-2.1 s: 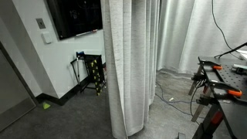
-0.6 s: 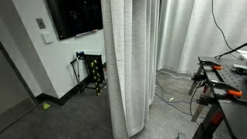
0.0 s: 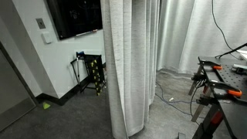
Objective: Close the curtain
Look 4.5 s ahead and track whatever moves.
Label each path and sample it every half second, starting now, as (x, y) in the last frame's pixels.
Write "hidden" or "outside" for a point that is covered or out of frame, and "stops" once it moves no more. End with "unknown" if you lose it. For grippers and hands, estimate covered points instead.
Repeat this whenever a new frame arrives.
grey curtain: (130, 64) (129, 64) (127, 63) (122, 62) (108, 61) (87, 64) (76, 67) stops

